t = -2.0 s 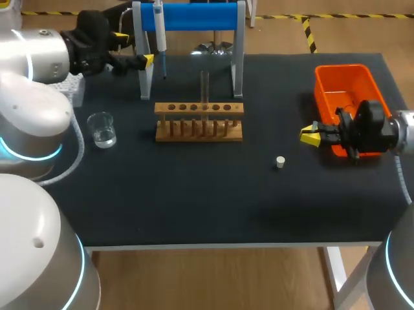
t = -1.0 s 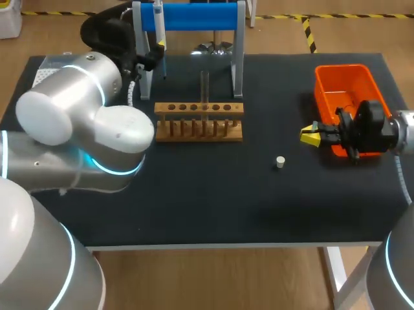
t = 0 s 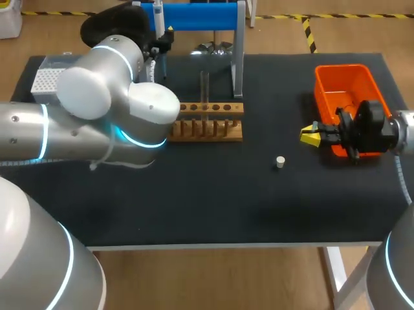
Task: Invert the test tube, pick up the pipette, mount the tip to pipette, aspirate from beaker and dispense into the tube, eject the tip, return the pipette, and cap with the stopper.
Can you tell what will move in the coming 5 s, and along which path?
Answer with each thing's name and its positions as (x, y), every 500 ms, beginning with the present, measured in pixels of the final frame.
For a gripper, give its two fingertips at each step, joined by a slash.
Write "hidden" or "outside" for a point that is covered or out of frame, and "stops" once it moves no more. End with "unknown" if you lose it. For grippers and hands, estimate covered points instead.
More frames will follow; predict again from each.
robot's left gripper: (138, 24)/(168, 28) (144, 19)/(174, 24) (150, 19)/(172, 23) (155, 20)/(171, 23) (155, 19)/(170, 21) (155, 17)/(169, 19) (152, 16)/(166, 18) (151, 15)/(165, 17) (151, 15)/(165, 16) (152, 14)/(165, 16) (154, 13)/(162, 14)

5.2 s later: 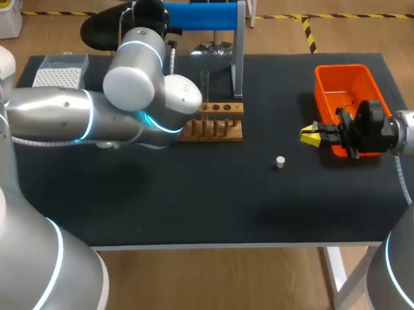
white and blue pipette: hidden hidden (166, 14) (168, 17) (168, 19) (166, 21) (175, 23) (190, 25) (198, 27) (208, 31) (219, 41)
robot's left gripper: (153, 9)/(162, 9) outside outside outside outside/(169, 1) outside outside/(186, 0) outside/(199, 3) outside/(204, 4) (216, 5)/(218, 13) (227, 18)/(230, 26)

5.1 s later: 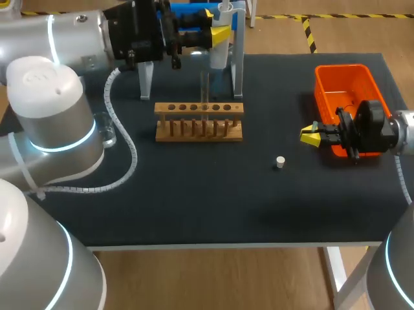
translucent blue pipette tip: (313, 132) (313, 132) (313, 132) (313, 132) (301, 130) (277, 127) (252, 122) (232, 119) (225, 119) (220, 118) (217, 115)
robot's right gripper: (299, 136)/(299, 135) (299, 136)/(299, 135) (299, 136)/(299, 135) (299, 136)/(299, 135) (298, 136)/(298, 135) (265, 132)/(265, 131) (237, 128)/(237, 126) (218, 125)/(218, 123) (211, 124)/(210, 122) (207, 124)/(207, 122) (203, 120)/(202, 118)

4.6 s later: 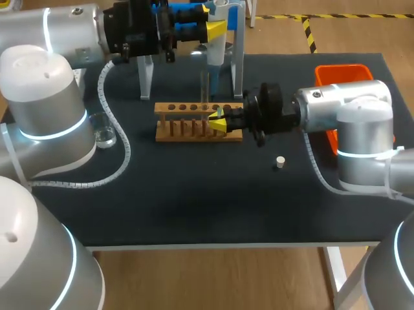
translucent blue pipette tip: (219, 118) (217, 115) (215, 112) (213, 108) (214, 108) (214, 107) (214, 107) (213, 106) stops
robot's right gripper: (206, 123)/(206, 122) (202, 119)/(202, 117) (201, 116)/(201, 115) (201, 114)/(200, 113) (201, 114)/(201, 112) (201, 112)/(200, 110) (201, 112)/(200, 110) (200, 111)/(199, 110) (199, 110)/(199, 109) stops

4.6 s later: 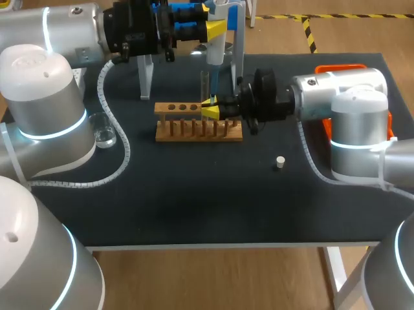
white and blue pipette: (217, 37) (217, 35) (217, 33) (216, 35) (216, 37) (207, 41) (195, 46) (176, 51) (129, 56) (98, 57) (90, 58)
translucent blue pipette tip: (212, 105) (212, 104) (211, 102) (211, 105) (211, 108) (203, 108) (193, 109) (175, 111) (134, 115) (111, 115) (105, 116)
robot's left gripper: (224, 13)/(227, 21) (224, 13)/(227, 21) (225, 11)/(227, 19) (224, 11)/(226, 19) (224, 14)/(227, 22) (224, 14)/(226, 22) (223, 14)/(225, 22) (183, 28)/(186, 37) (132, 34)/(135, 42) (98, 37)/(101, 45) (89, 37)/(92, 44)
robot's right gripper: (199, 111)/(198, 109) (198, 107)/(198, 105) (197, 105)/(197, 103) (198, 104)/(197, 99) (215, 131)/(209, 104) (242, 146)/(234, 116) stops

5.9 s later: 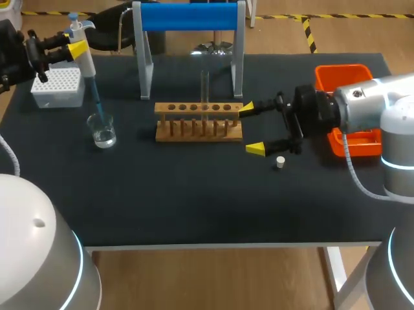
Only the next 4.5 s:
robot's right gripper: (243, 148)/(236, 117) (243, 148)/(236, 117) (243, 148)/(236, 117) (209, 146)/(207, 114) (167, 145)/(172, 115) (144, 146)/(155, 117) (132, 148)/(146, 121) (126, 152)/(142, 126) stops

